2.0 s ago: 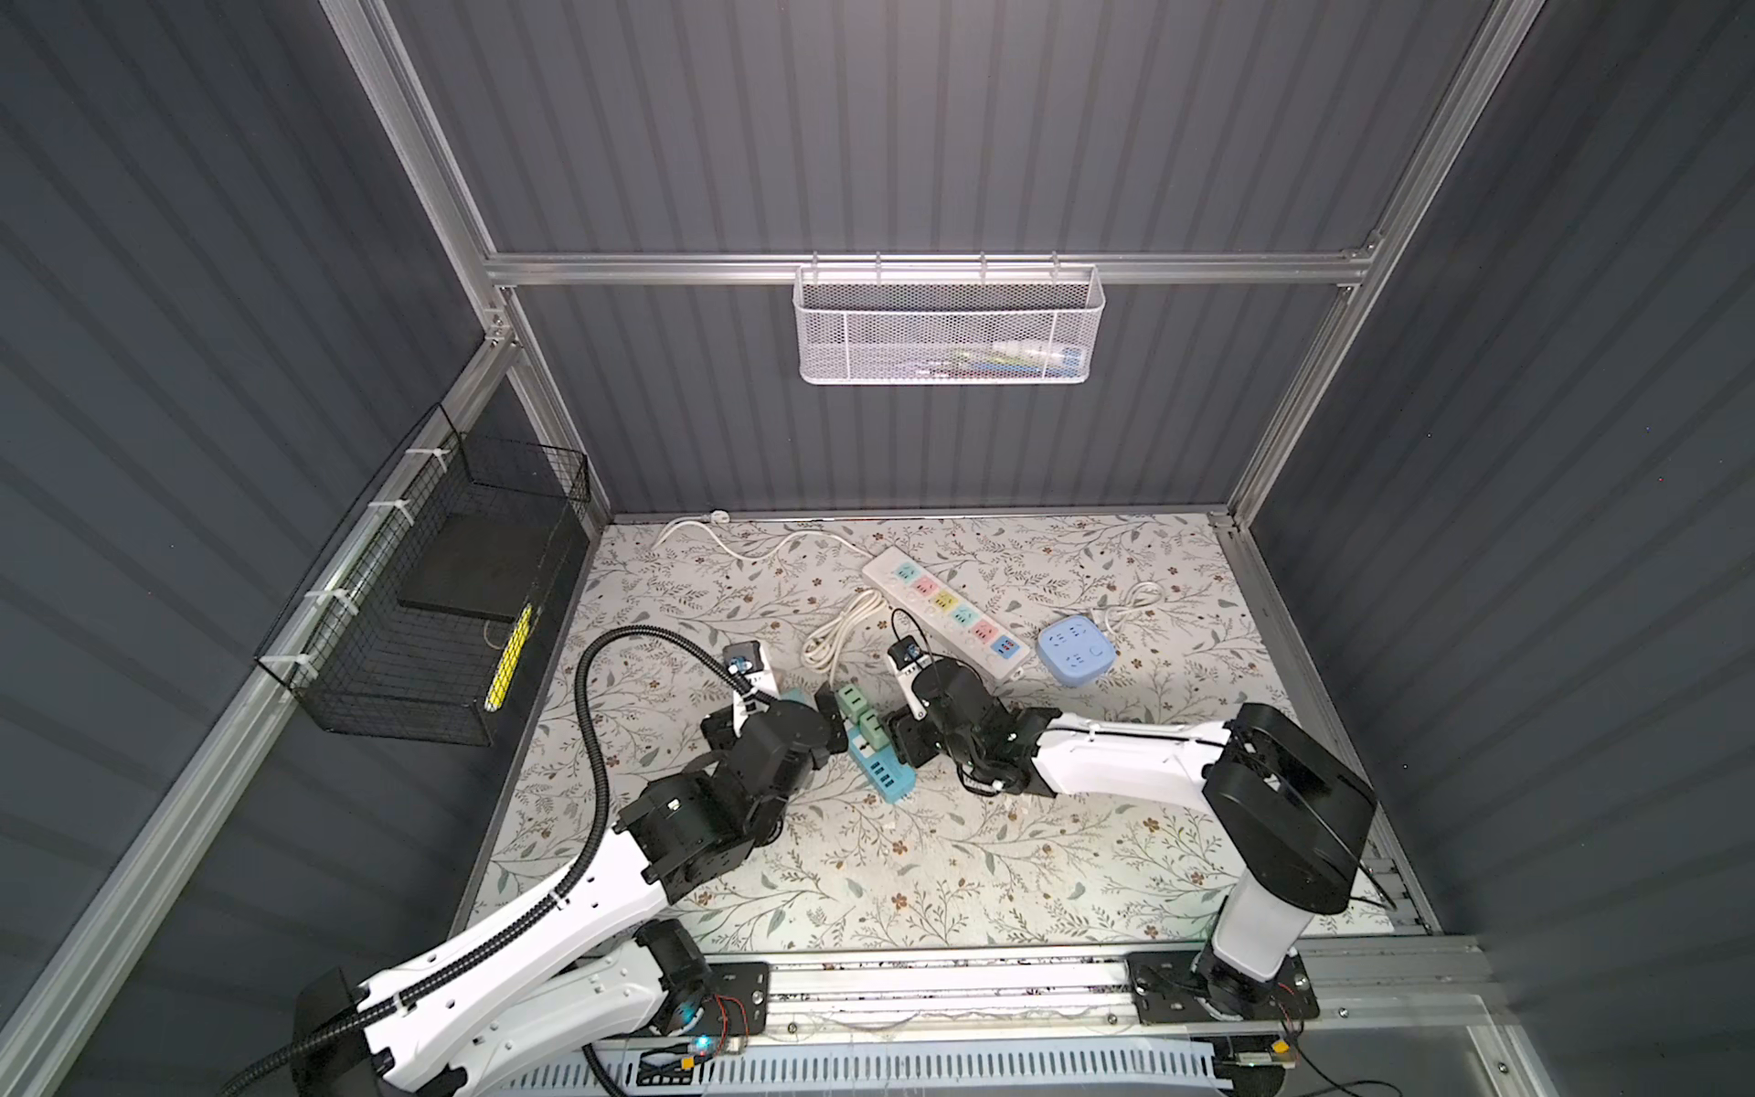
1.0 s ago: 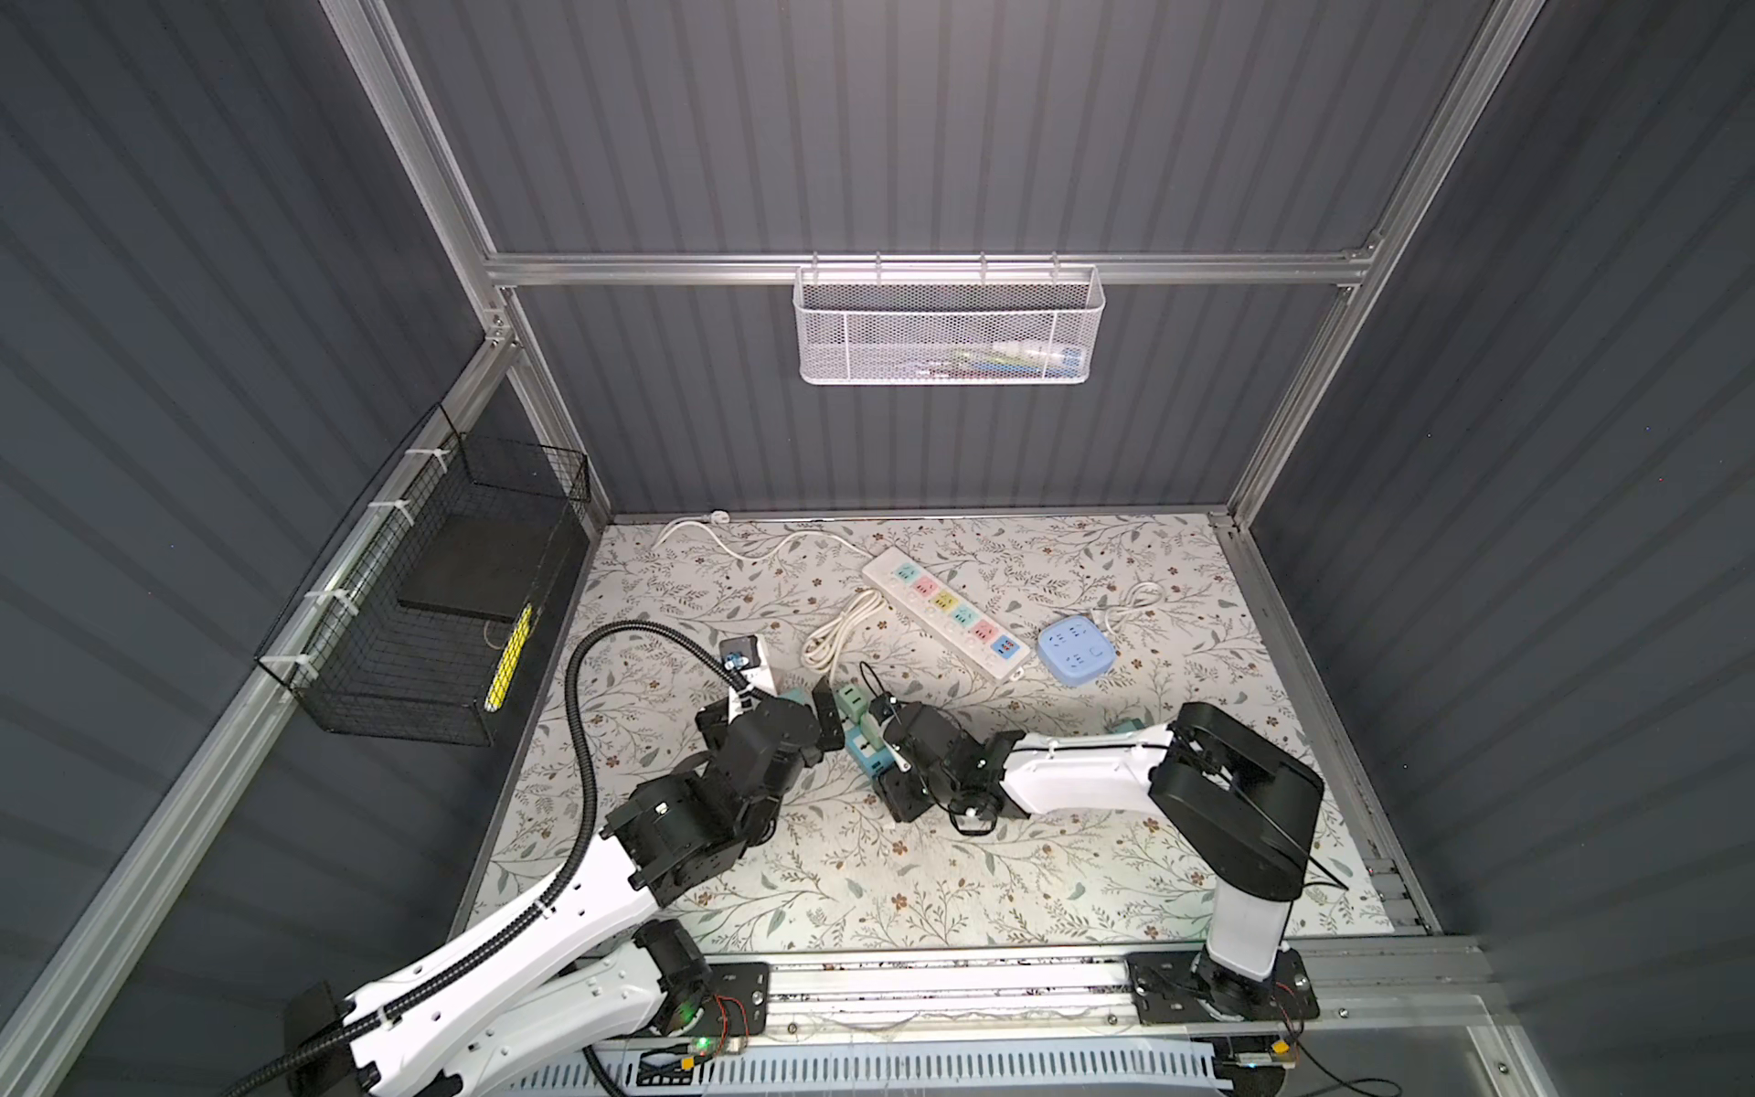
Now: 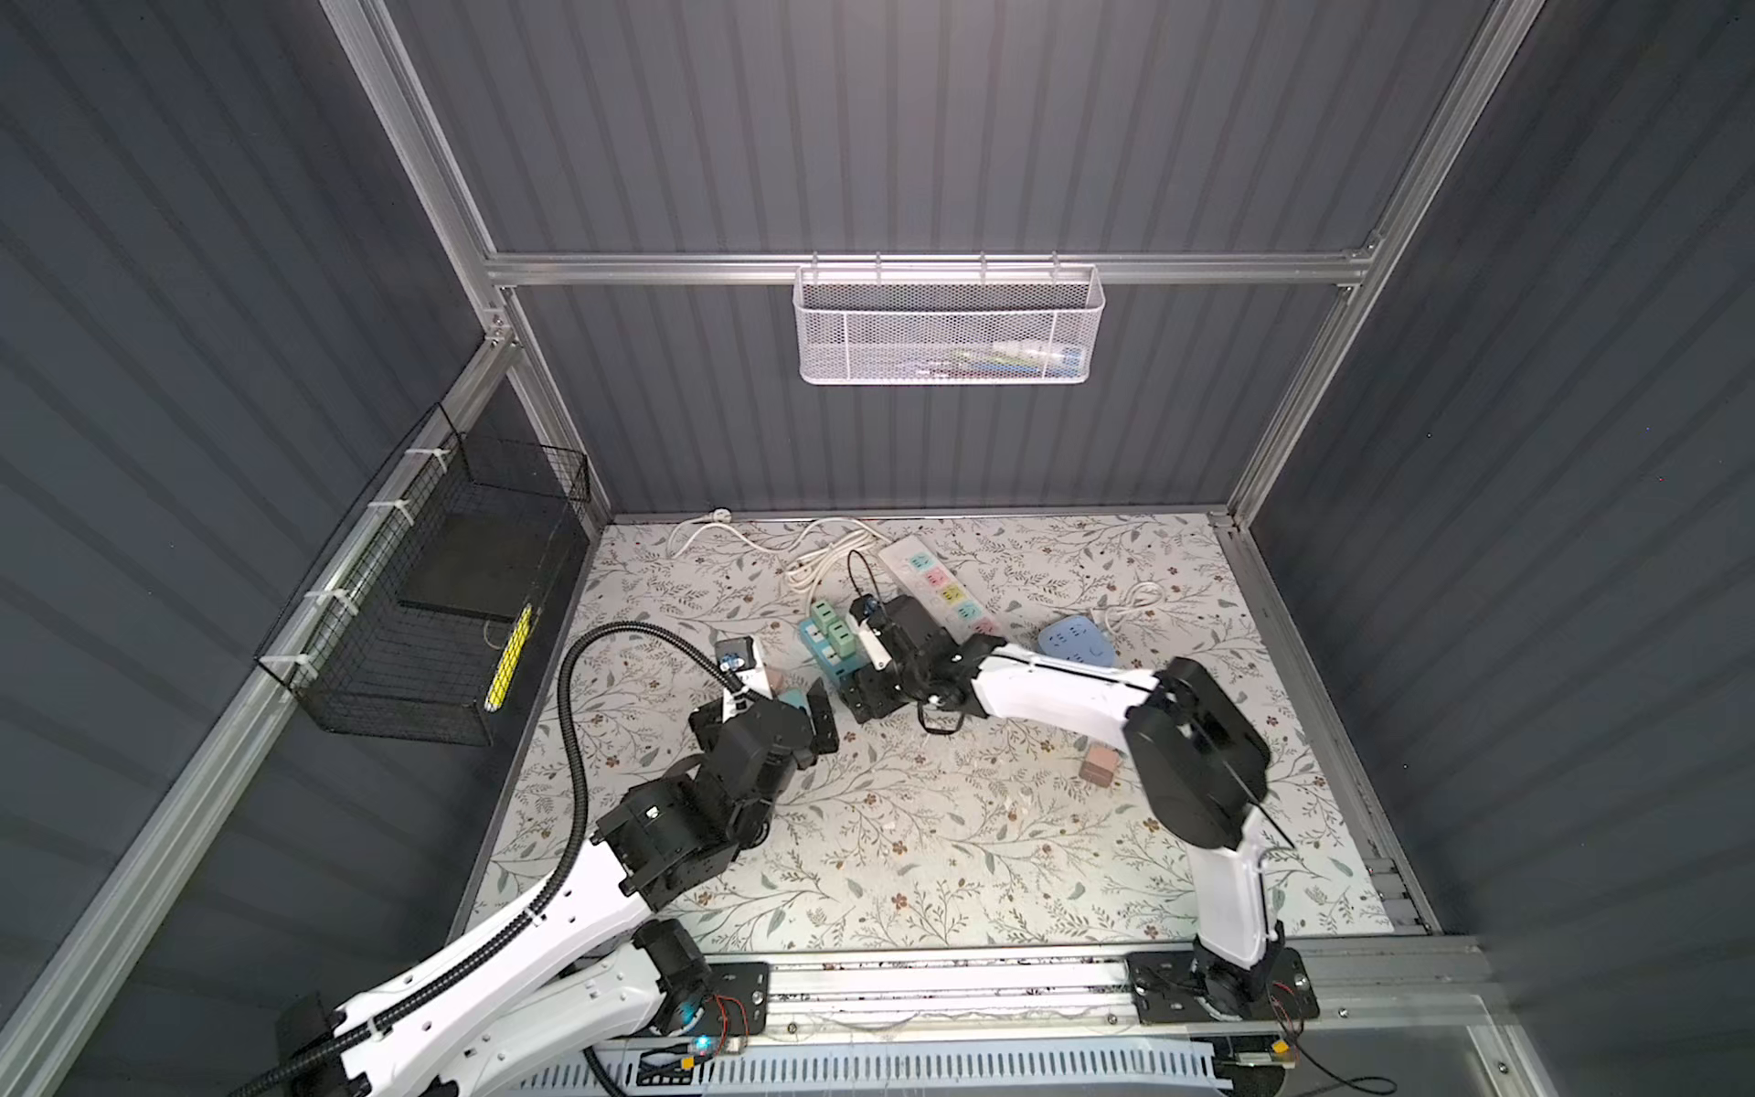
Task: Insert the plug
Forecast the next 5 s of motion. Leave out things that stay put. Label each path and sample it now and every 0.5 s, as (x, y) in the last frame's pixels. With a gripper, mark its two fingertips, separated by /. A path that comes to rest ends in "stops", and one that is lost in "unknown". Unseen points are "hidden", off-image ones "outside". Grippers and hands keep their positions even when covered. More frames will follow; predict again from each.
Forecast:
long white power strip: (952, 606) (952, 606) (948, 611) (942, 620) (936, 629) (944, 659) (955, 695) (966, 731) stops
left gripper: (757, 694)/(817, 686) (765, 694)/(825, 688) (769, 697)/(830, 691) (776, 702)/(836, 696) (783, 707)/(843, 701) (784, 711)/(844, 706) (784, 716)/(843, 710) (784, 720)/(842, 715) (786, 726)/(842, 722) (818, 720)/(864, 731) (856, 694)/(902, 708)
right gripper: (845, 697)/(872, 680) (962, 631)/(960, 592) (960, 650)/(970, 617) (951, 667)/(974, 644) (942, 685)/(978, 672) (943, 723)/(986, 713) (945, 767)/(994, 758) (948, 811)/(1002, 803) (982, 785)/(993, 744) (1067, 763)/(1082, 729) (1073, 764)/(1092, 732)

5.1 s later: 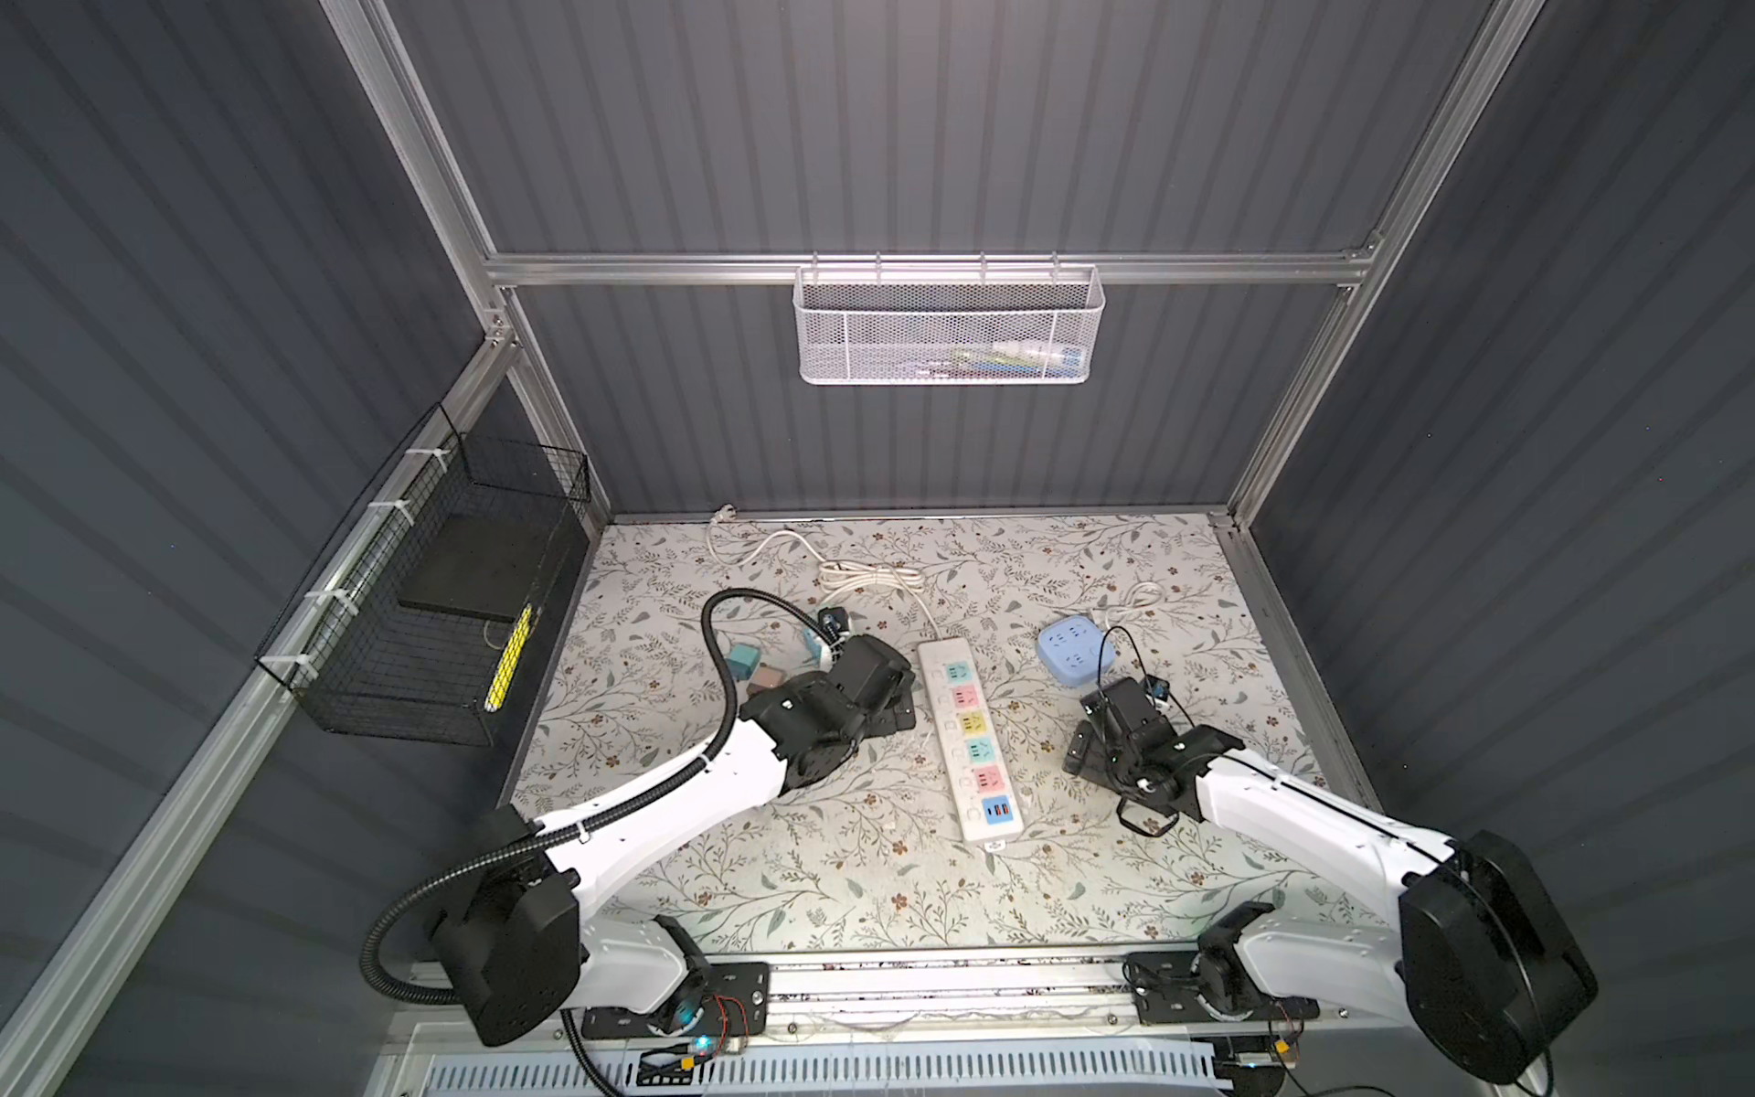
pink plug: hidden hidden (1086, 754) hidden hidden hidden hidden (1022, 710) (1002, 702) (1005, 681) (1008, 660)
left gripper: (864, 688)/(910, 702) (905, 677)/(943, 688) (1028, 714)/(1061, 730) (1080, 743)/(1113, 767) (1080, 744)/(1111, 765) (1077, 746)/(1102, 764) (1052, 730)/(1073, 748) (1009, 704)/(1029, 727) (966, 700)/(994, 720) (912, 695)/(955, 702) (858, 689)/(915, 684)
right gripper: (1069, 765)/(1089, 732) (1042, 754)/(1058, 721) (1129, 722)/(1157, 690) (1170, 717)/(1203, 688) (1173, 717)/(1205, 689) (1170, 715)/(1202, 691) (1152, 703)/(1184, 686) (1080, 687)/(1112, 675) (1006, 680)/(1033, 667) (999, 666)/(1025, 654) (991, 653)/(1016, 642)

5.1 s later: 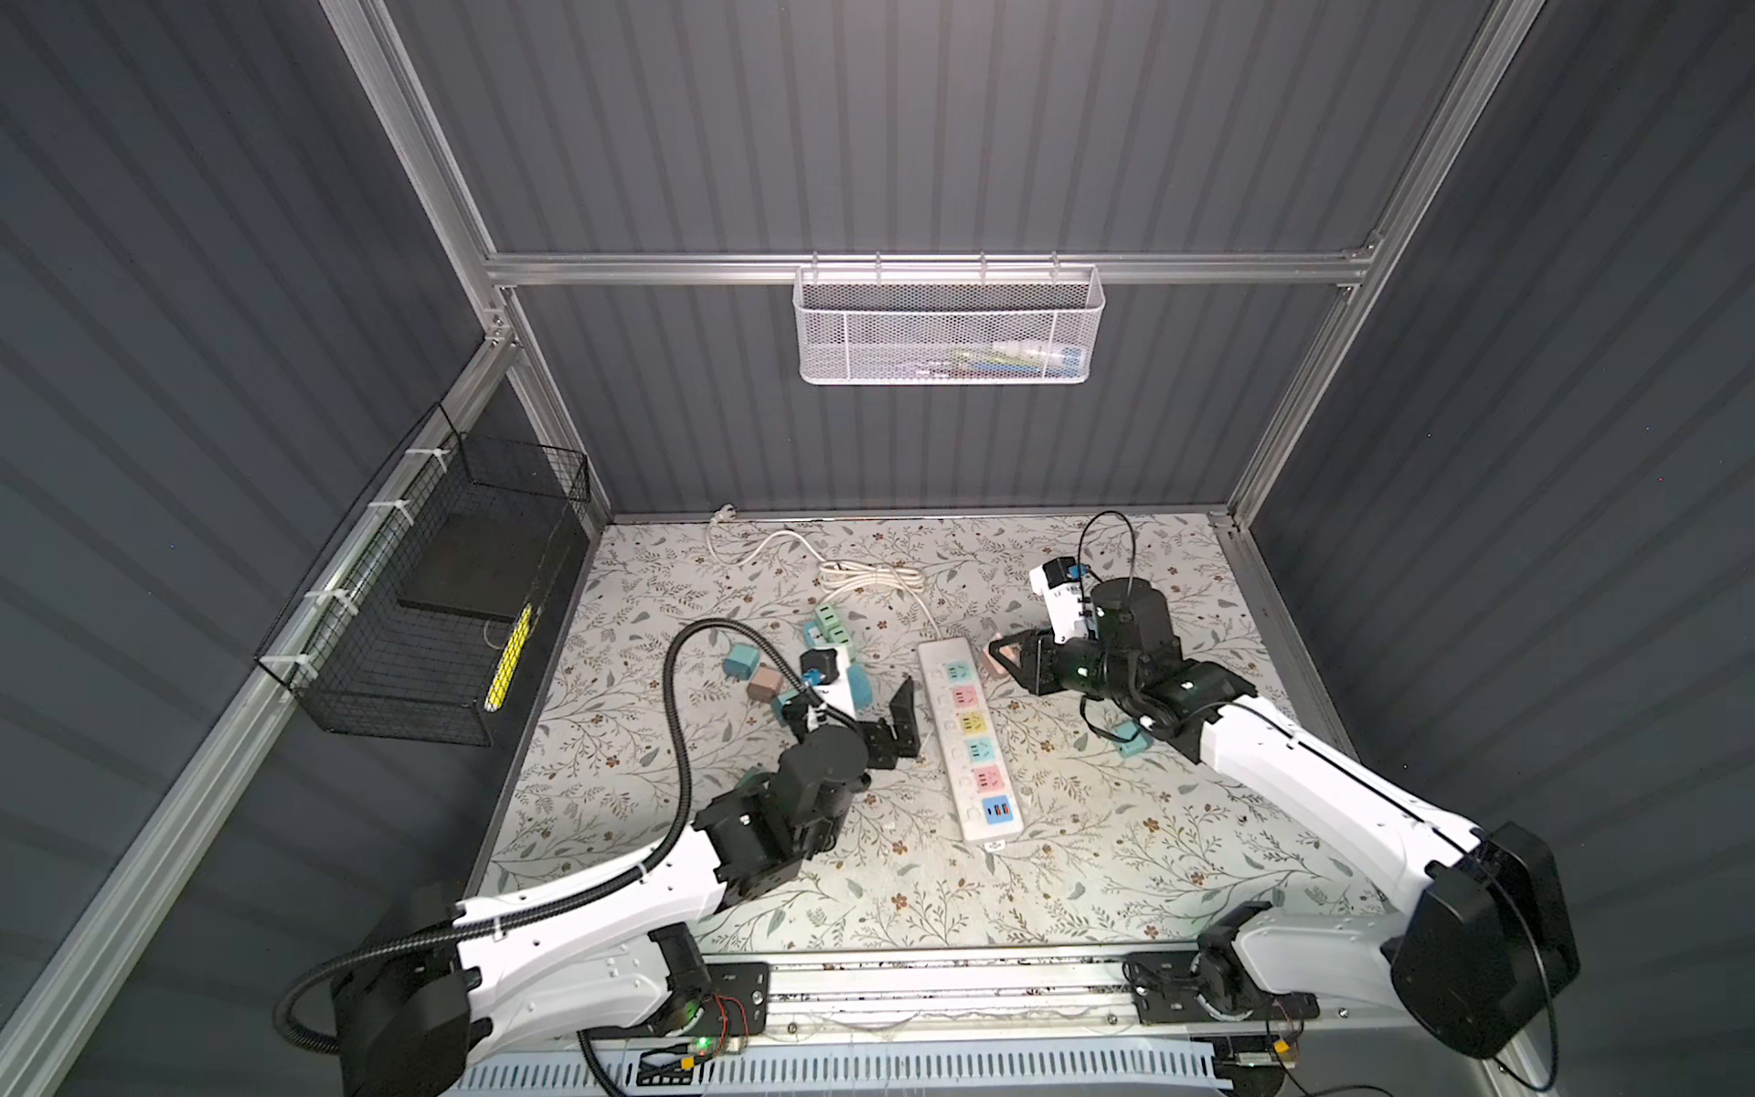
pink plug: (1009, 655) (973, 666) hidden hidden hidden hidden hidden (952, 661) stops
left gripper: (847, 688)/(908, 680) (790, 724)/(847, 708) (798, 710)/(856, 691) (797, 709)/(853, 690) (795, 708)/(851, 689) (794, 706)/(849, 687) (788, 704)/(843, 685) (782, 698)/(836, 679) (800, 681)/(856, 665) (823, 662)/(882, 649) (847, 653)/(905, 645)
right gripper: (990, 650)/(1015, 639) (965, 677)/(968, 655) (960, 675)/(960, 650) (956, 676)/(957, 651) (952, 677)/(955, 652) (942, 676)/(952, 653) (934, 667)/(945, 638) (947, 643)/(948, 604) (992, 641)/(998, 602) (1039, 647)/(1053, 608) (1101, 683)/(1118, 645)

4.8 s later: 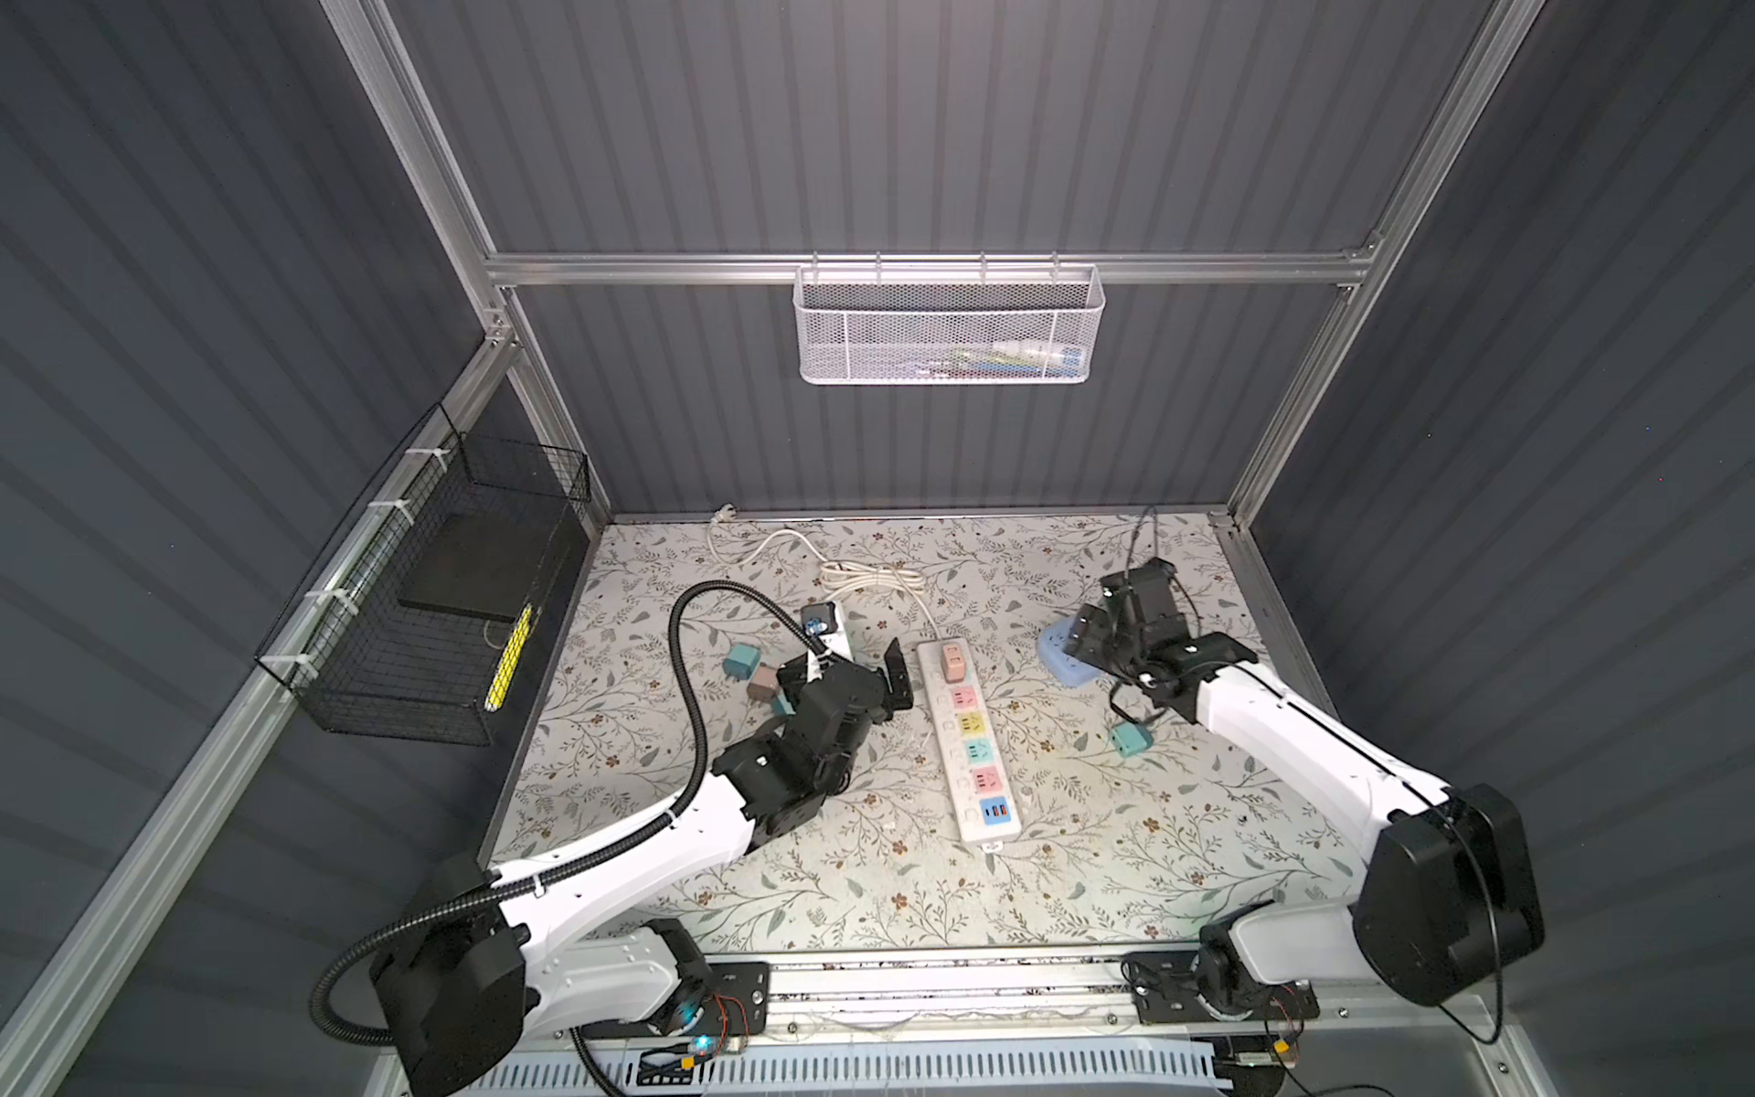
teal plug: (1130, 735) hidden hidden hidden hidden hidden hidden (880, 784) stops
left gripper: (836, 650)/(897, 639) (847, 655)/(906, 648) (847, 658)/(907, 652) (834, 664)/(891, 655) (782, 666)/(839, 649) (729, 669)/(787, 642) (738, 664)/(796, 640) (749, 661)/(806, 642) (821, 680)/(866, 679) (862, 722)/(900, 733) (863, 773)/(899, 785)
right gripper: (1067, 650)/(1086, 612) (1098, 698)/(1115, 663) (1093, 725)/(1109, 694) (1072, 743)/(1086, 716) (968, 784)/(986, 761) (864, 825)/(886, 806) (886, 811)/(894, 783) (919, 787)/(902, 749) (968, 734)/(954, 694) (1004, 710)/(986, 668) (1031, 722)/(1010, 680)

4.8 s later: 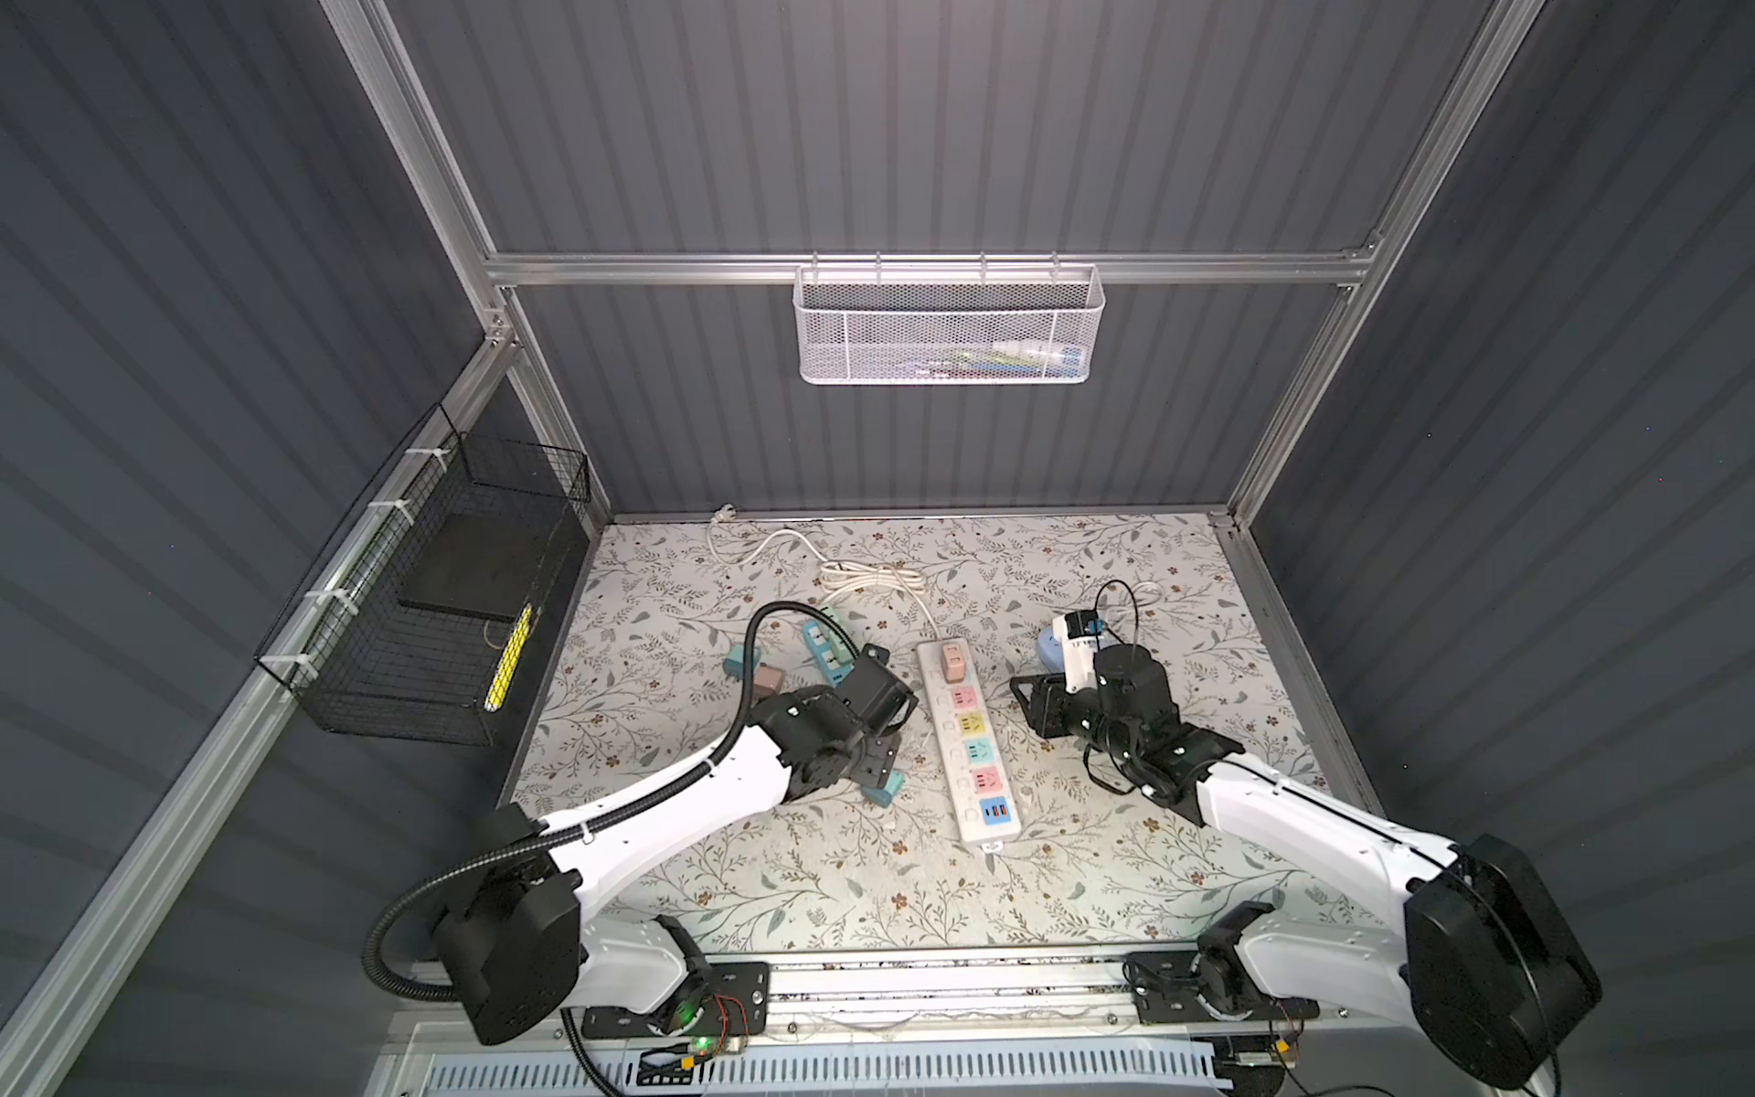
teal plug: (880, 784) hidden hidden hidden hidden hidden hidden hidden hidden (976, 702) hidden
left gripper: (858, 765)/(894, 776) (869, 784)/(908, 798) (873, 783)/(903, 800) (877, 779)/(905, 795) (928, 734)/(950, 750) (964, 703)/(981, 722) (977, 694)/(993, 716) (962, 695)/(986, 719) (935, 697)/(970, 724) (907, 699)/(954, 729) (798, 722)/(855, 718)
right gripper: (1031, 724)/(1009, 683) (1031, 719)/(1012, 675) (1031, 719)/(1009, 675) (1031, 719)/(1009, 675) (1027, 719)/(1005, 675) (1017, 723)/(999, 681) (1004, 725)/(992, 694) (995, 721)/(986, 697) (990, 717)/(980, 693) (984, 713)/(973, 688) (970, 705)/(964, 676)

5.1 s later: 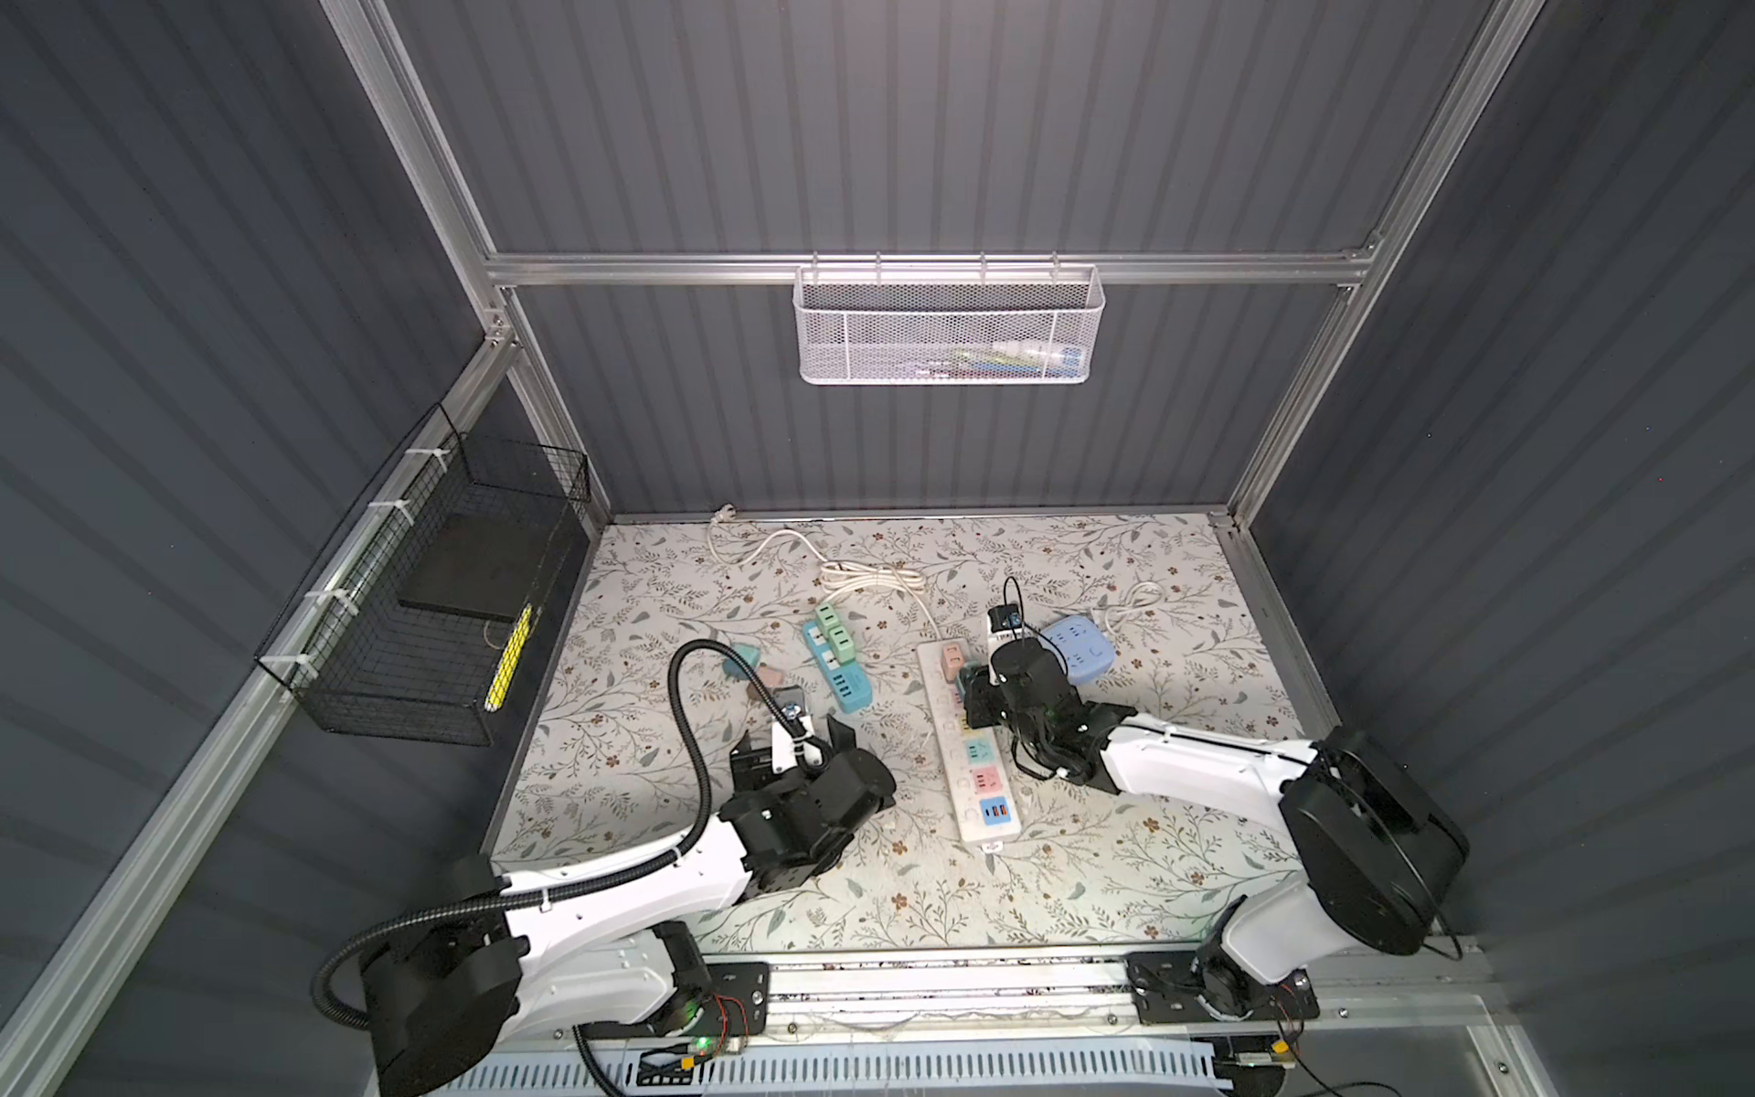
left gripper: (779, 730)/(836, 719) (762, 735)/(820, 721) (756, 735)/(814, 721) (753, 735)/(812, 721) (751, 735)/(812, 721) (747, 733)/(808, 719) (744, 723)/(804, 710) (741, 713)/(790, 699) (757, 701)/(798, 706) (771, 702)/(807, 716) (776, 705)/(809, 721)

